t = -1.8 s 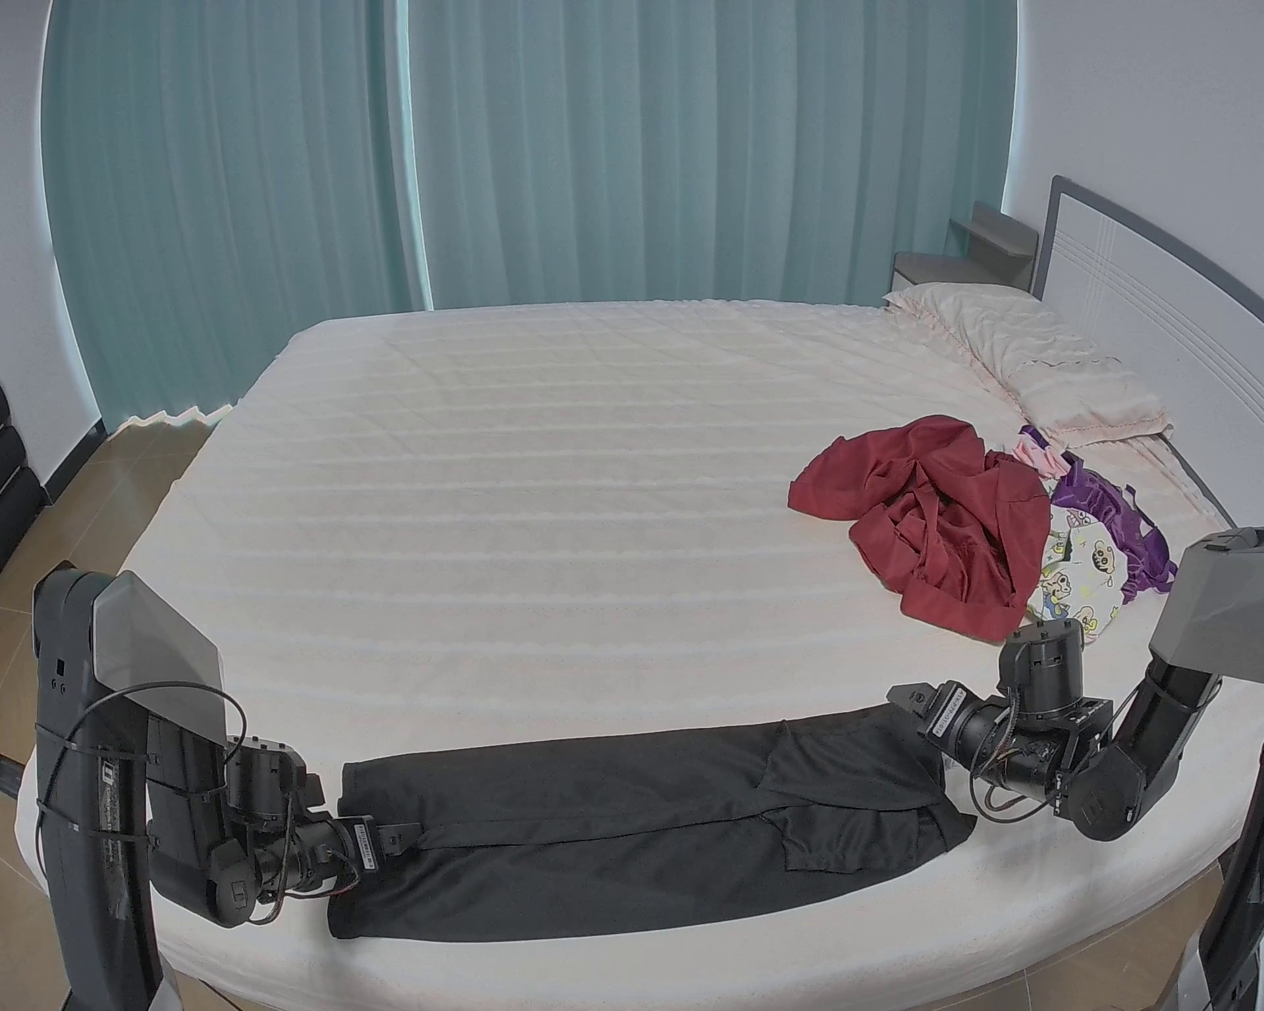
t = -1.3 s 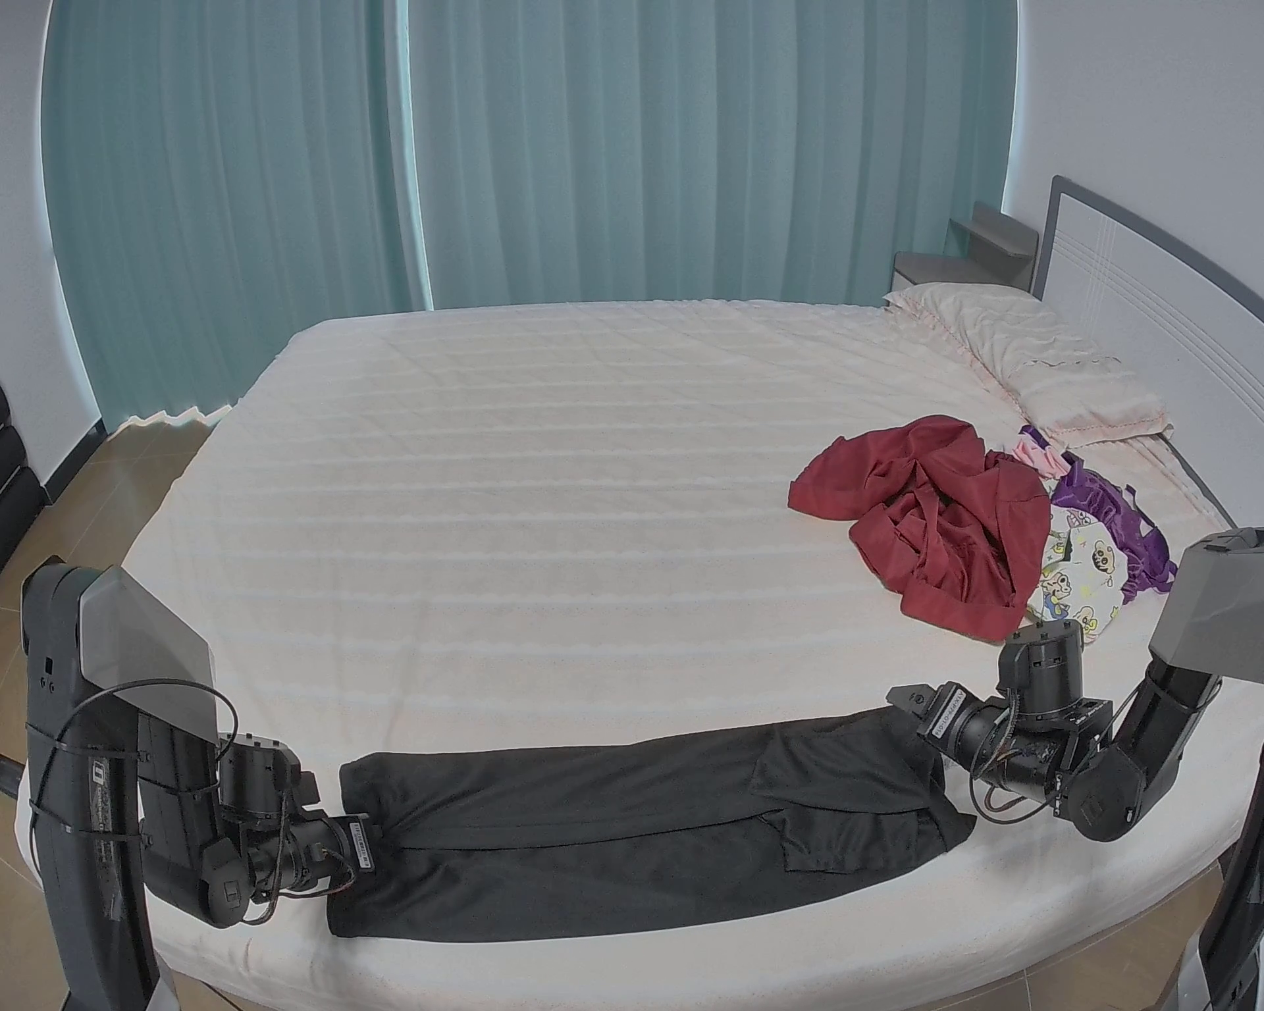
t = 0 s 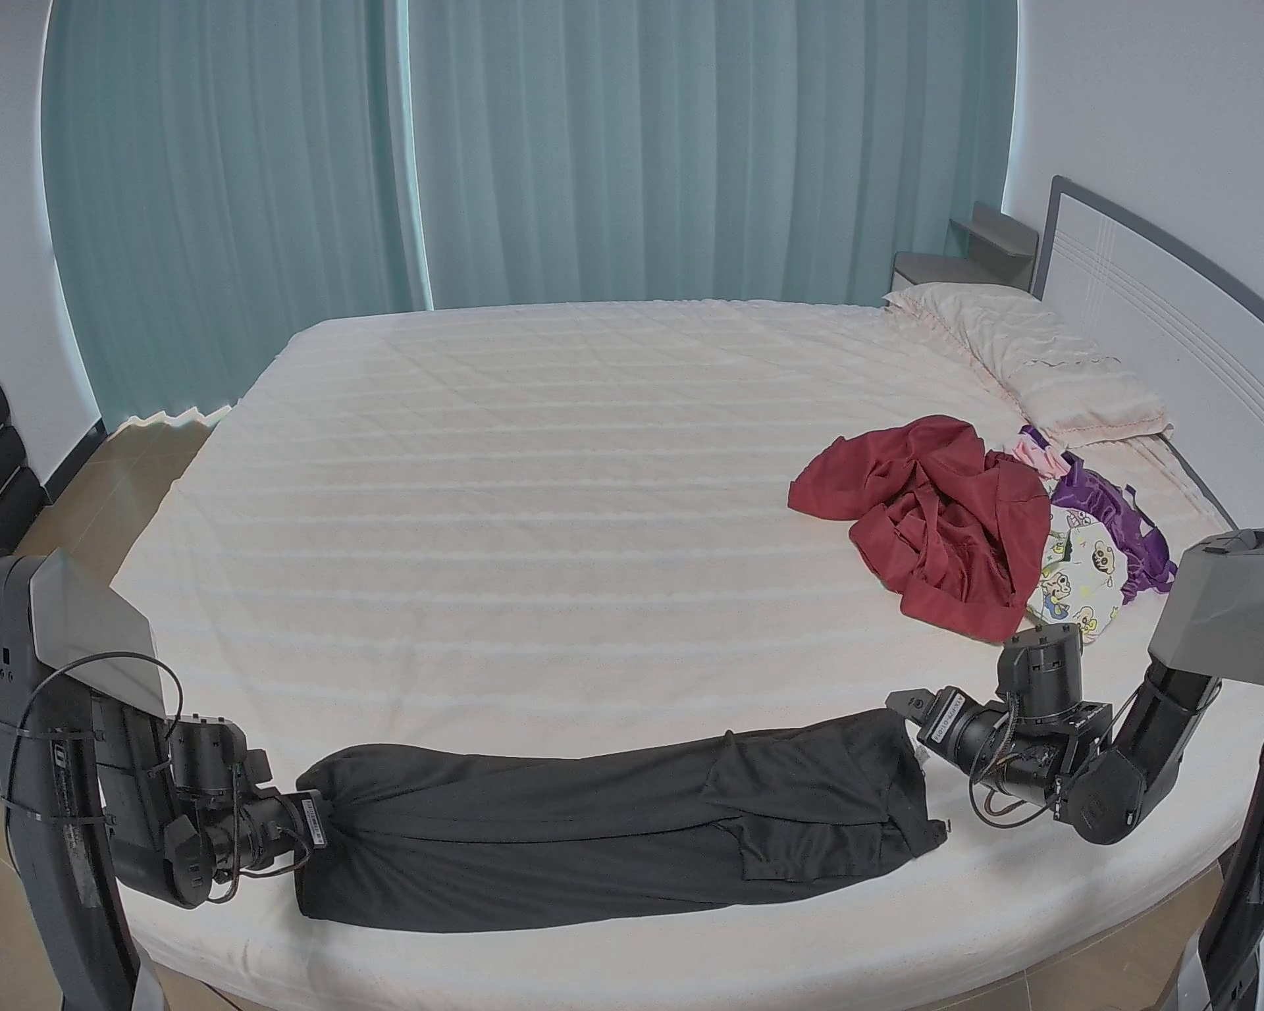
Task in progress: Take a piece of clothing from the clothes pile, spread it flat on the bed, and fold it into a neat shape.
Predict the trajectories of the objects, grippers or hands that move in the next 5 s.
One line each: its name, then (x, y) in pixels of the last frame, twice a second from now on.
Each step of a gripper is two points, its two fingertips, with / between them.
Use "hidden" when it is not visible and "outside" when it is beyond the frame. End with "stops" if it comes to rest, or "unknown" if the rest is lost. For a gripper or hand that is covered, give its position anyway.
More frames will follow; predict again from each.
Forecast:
black garment: (622, 827) (575, 833) (474, 829) (490, 831) (527, 831) (573, 831) (612, 832) (622, 836) (626, 828) (624, 812) (648, 808)
robot's left gripper: (320, 806)/(326, 805) (260, 805)/(266, 804) (159, 738)/(164, 736) (219, 742)/(226, 740) (394, 744)/(403, 742) (609, 741)/(620, 738) (682, 722)/(693, 719) (643, 746)/(770, 708) (537, 799)/(657, 750) (434, 865)/(522, 800) (409, 875)/(480, 802)
robot's right gripper: (893, 698)/(956, 743) (893, 698)/(956, 743) (894, 696)/(957, 742) (894, 694)/(957, 740) (895, 689)/(958, 735) (895, 687)/(957, 733) (896, 683)/(958, 729) (889, 689)/(952, 735) (873, 704)/(940, 746) (774, 733)/(852, 765) (731, 788)/(814, 813)

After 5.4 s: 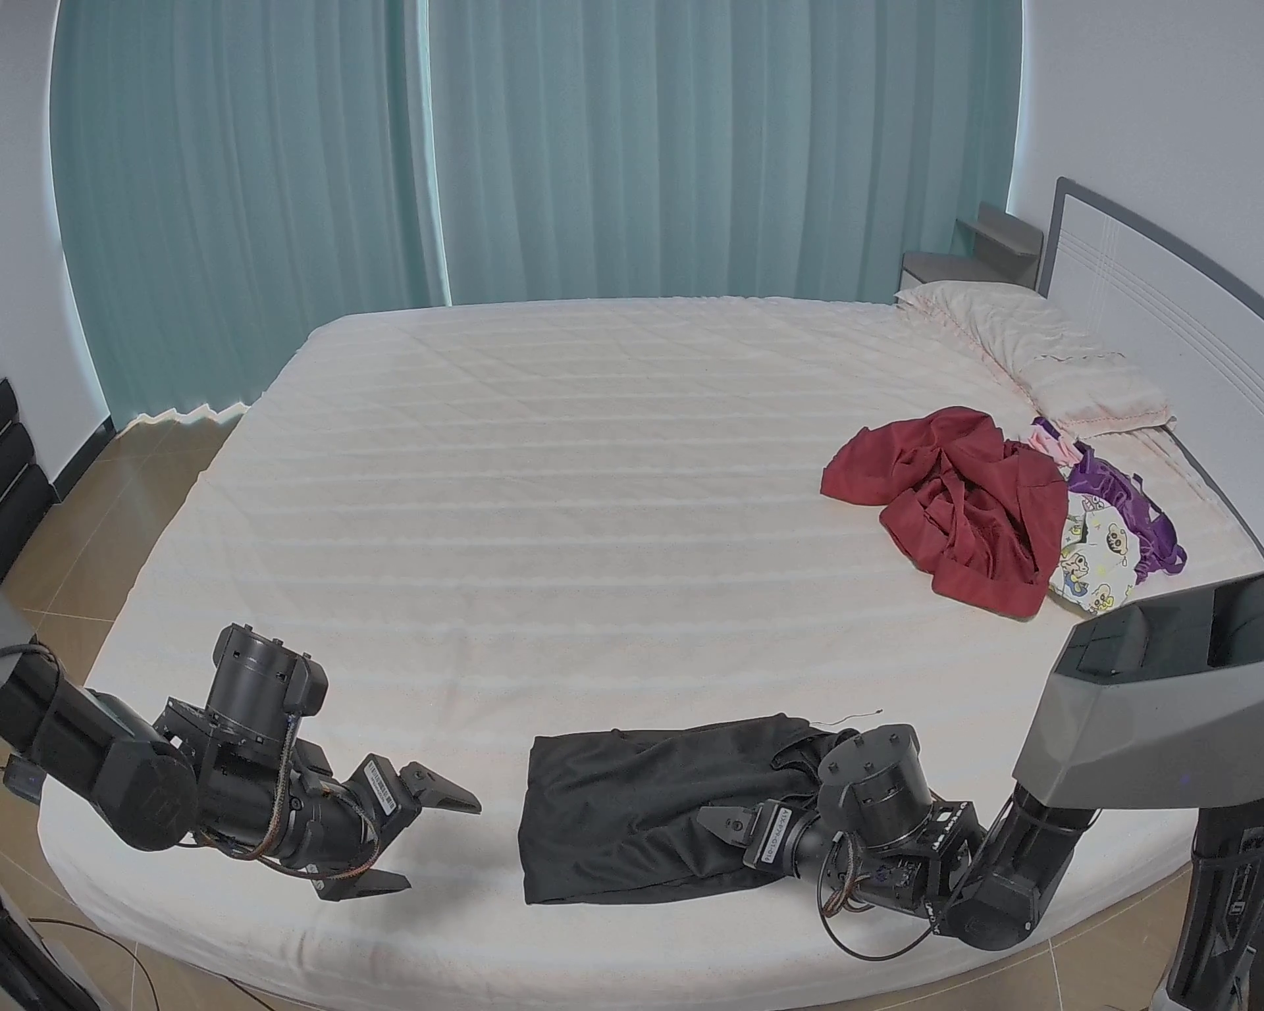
robot's left gripper: (406, 880)/(476, 807) (419, 885)/(487, 814) (418, 894)/(487, 824) (418, 898)/(488, 829) (419, 899)/(489, 831) (420, 901)/(490, 834) stops
robot's right gripper: (707, 808)/(791, 833) (729, 815)/(789, 833) (816, 847)/(821, 847) (862, 852)/(867, 852) (858, 868)/(918, 859) (831, 776)/(912, 779) (791, 731)/(870, 741) (822, 725)/(829, 726) (850, 710)/(854, 711) (824, 698)/(892, 726) (803, 790)/(873, 802)

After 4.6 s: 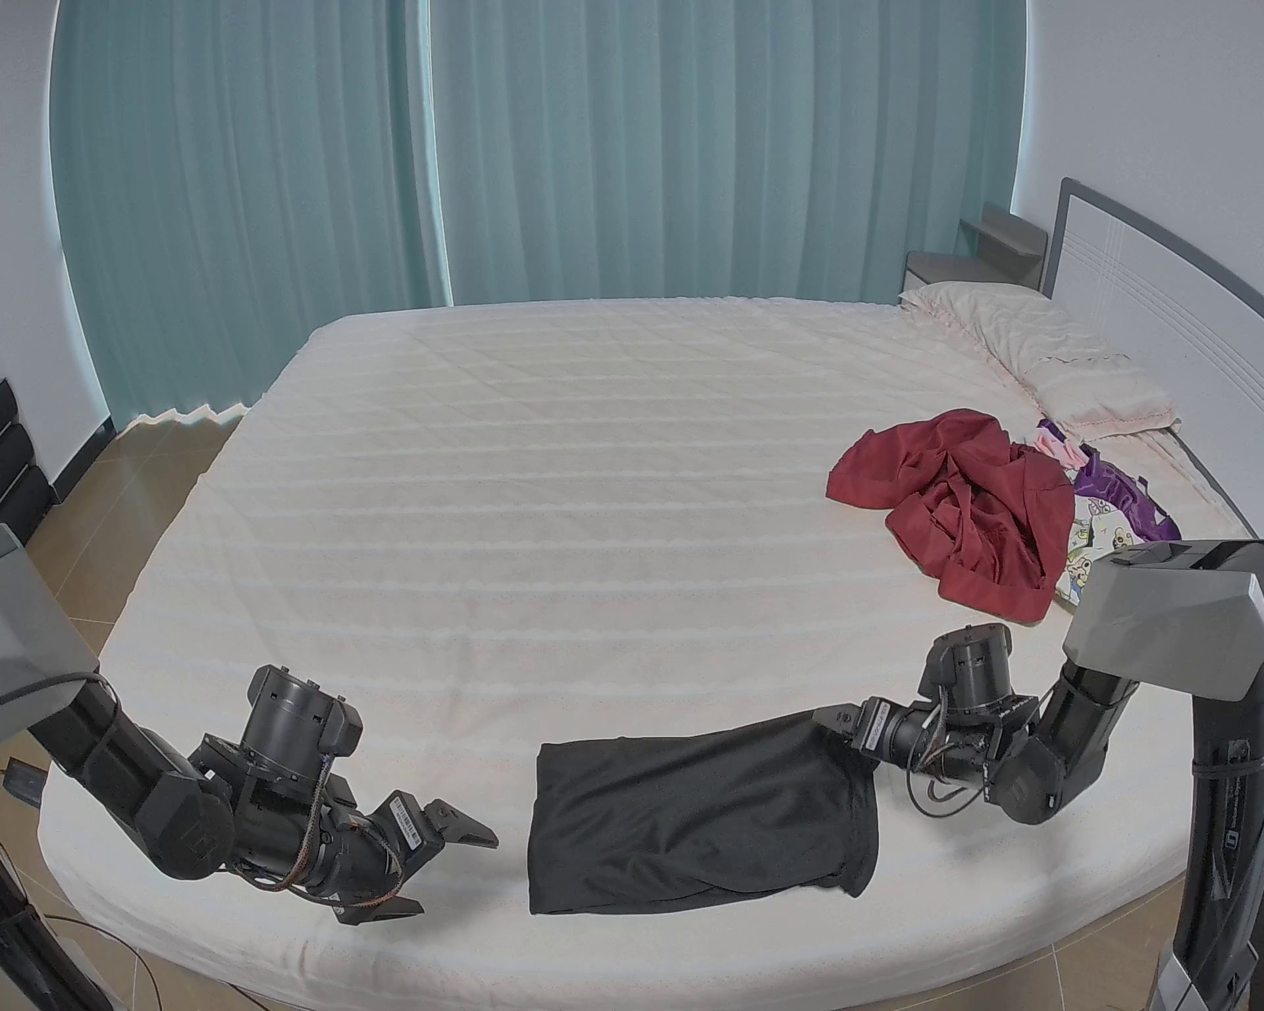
robot's left gripper: (421, 906)/(493, 842) (421, 909)/(494, 845) (423, 904)/(496, 841) (424, 905)/(497, 843) (425, 906)/(498, 844) (426, 905)/(499, 844) (426, 908)/(500, 848) (427, 909)/(502, 849) (442, 849)/(513, 789) (460, 839)/(535, 792) (489, 817)/(573, 790)
robot's right gripper: (820, 713)/(888, 738) (795, 806)/(865, 815) (835, 848)/(839, 848) (852, 858)/(859, 857) (825, 782)/(891, 782) (826, 707)/(872, 724) (863, 711)/(866, 713) (854, 701)/(900, 728) (850, 753)/(914, 768) (810, 797)/(878, 802) (811, 795)/(878, 798)

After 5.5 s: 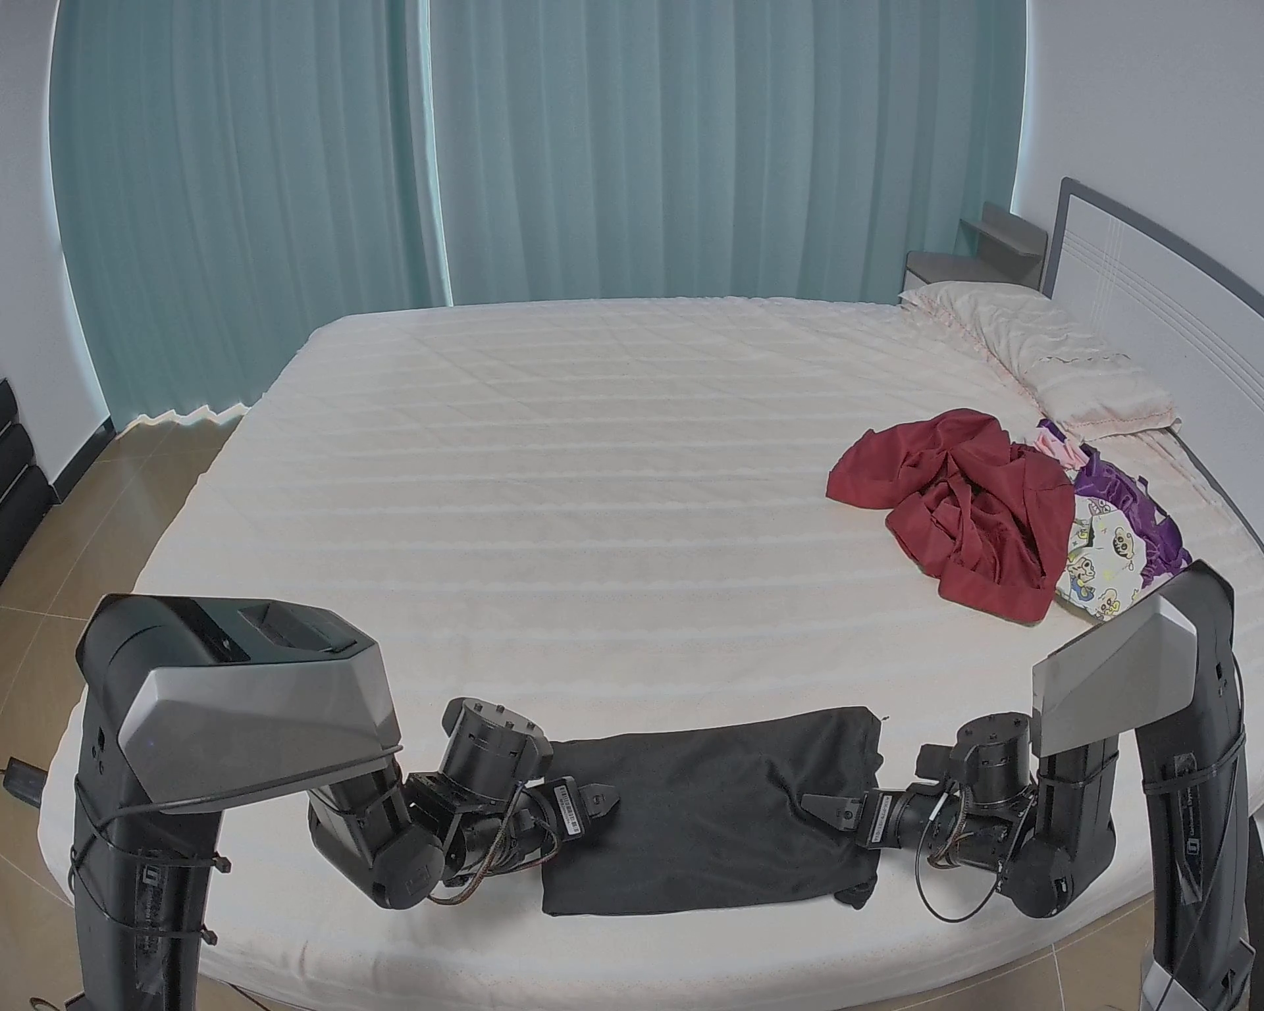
robot's left gripper: (524, 818)/(609, 793) (540, 822)/(627, 800) (565, 817)/(604, 807) (572, 814)/(581, 812) (564, 812)/(573, 810) (521, 819)/(610, 796) (553, 811)/(639, 789) (565, 816)/(652, 799) (607, 807)/(616, 806) (594, 815)/(603, 813) (577, 817)/(586, 816)
robot's right gripper: (808, 796)/(874, 799) (779, 816)/(847, 814) (796, 815)/(814, 814) stops

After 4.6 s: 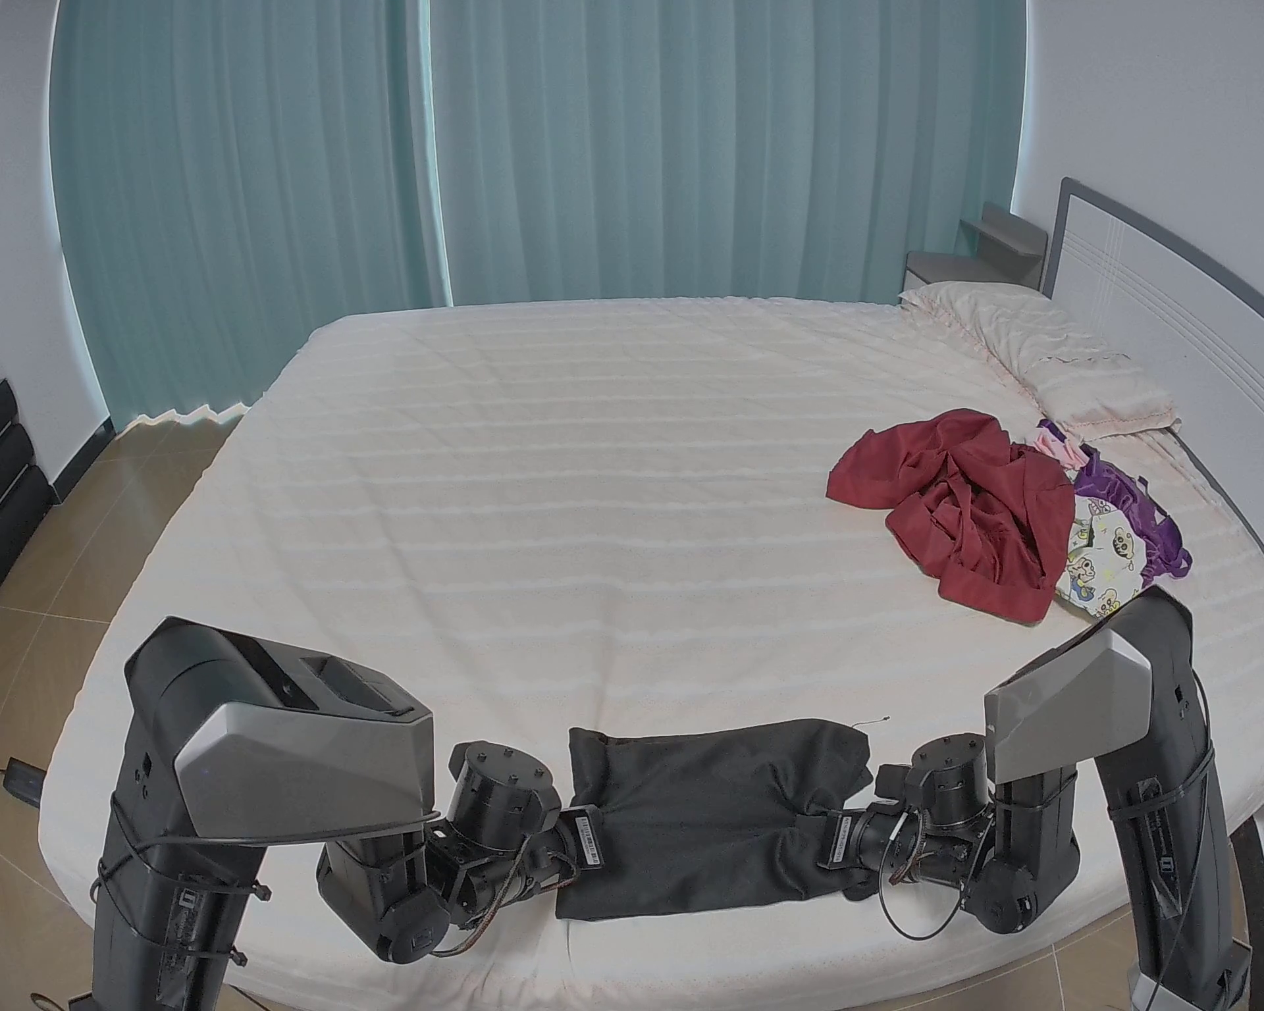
robot's left gripper: (587, 816)/(596, 814) (571, 819)/(590, 817) (548, 817)/(636, 806) (567, 825)/(658, 821) (564, 814)/(650, 804) (609, 816)/(616, 815) (608, 818)/(616, 817) (604, 813)/(612, 812) (602, 807)/(611, 805) (604, 801)/(612, 800) (604, 796)/(613, 795)
robot's right gripper: (802, 816)/(809, 816) (803, 817)/(810, 817) (803, 818)/(810, 817) (802, 816)/(810, 816) (801, 816)/(808, 816) (801, 815)/(808, 815) (798, 817)/(805, 817) (803, 810)/(811, 809) (810, 790)/(817, 791) (811, 780)/(818, 781) (815, 775)/(823, 775)

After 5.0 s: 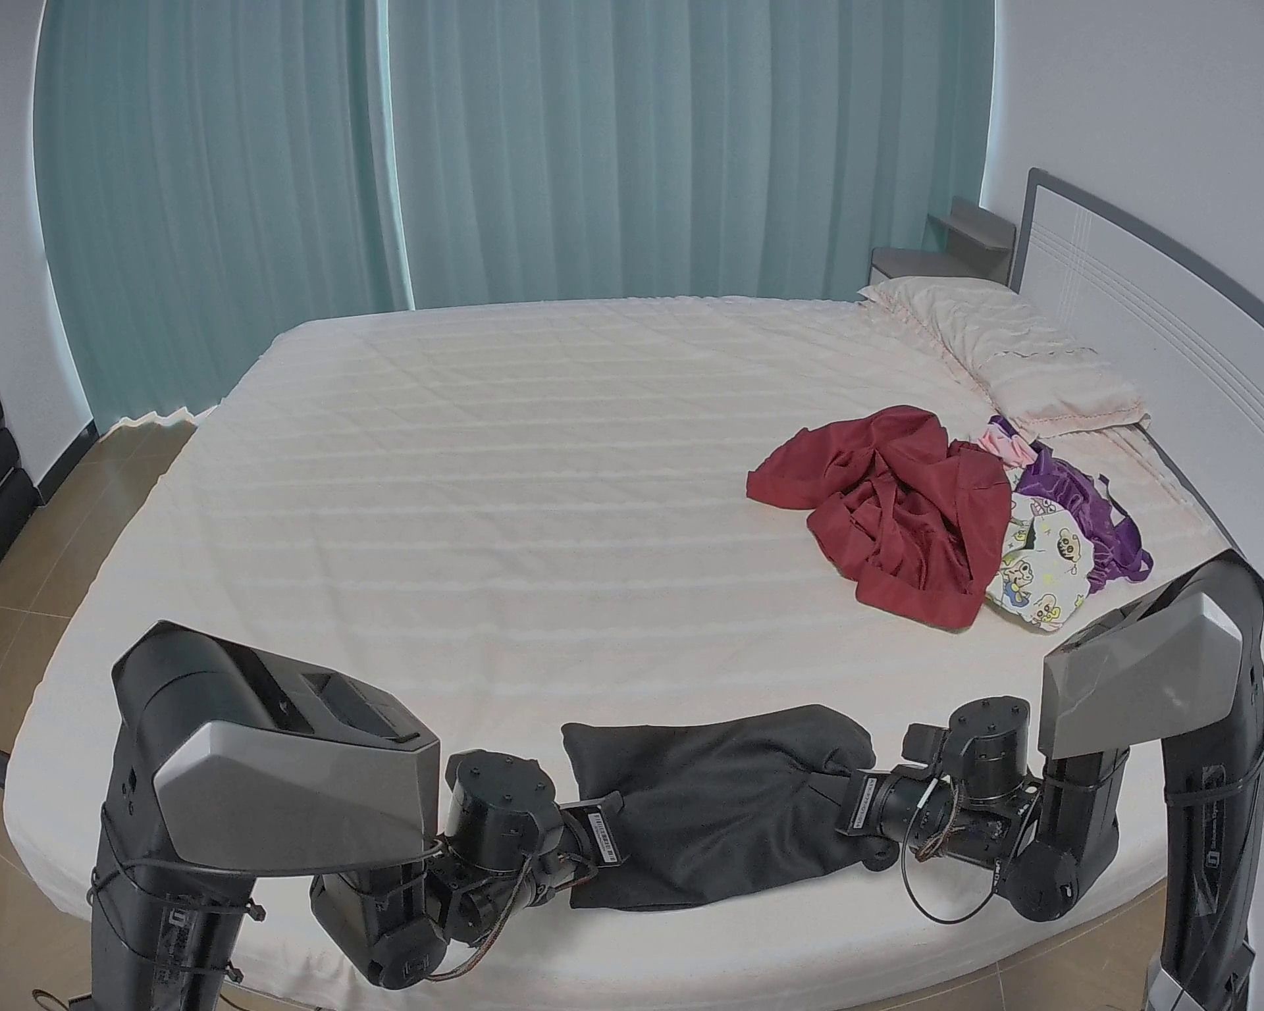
black garment: (723, 808) (725, 806) (725, 808) (725, 833) (727, 833) (729, 832) (729, 829) (723, 819) stops
robot's left gripper: (604, 796)/(613, 795) (607, 795)/(616, 794) (607, 797)/(616, 796) (566, 827)/(629, 819) (530, 812)/(615, 792) (539, 794)/(618, 770) (577, 765)/(582, 763) (558, 739)/(563, 737) (523, 765)/(598, 732) (508, 795)/(581, 759) (508, 792)/(581, 756)
robot's right gripper: (815, 775)/(823, 775) (818, 772)/(825, 773) (818, 775)/(826, 775) (813, 797)/(836, 796) (824, 776)/(891, 772) (839, 743)/(899, 757) (850, 733)/(853, 735) (859, 715)/(862, 717) (852, 712)/(906, 731) (858, 856)/(905, 832) (866, 861)/(879, 855)

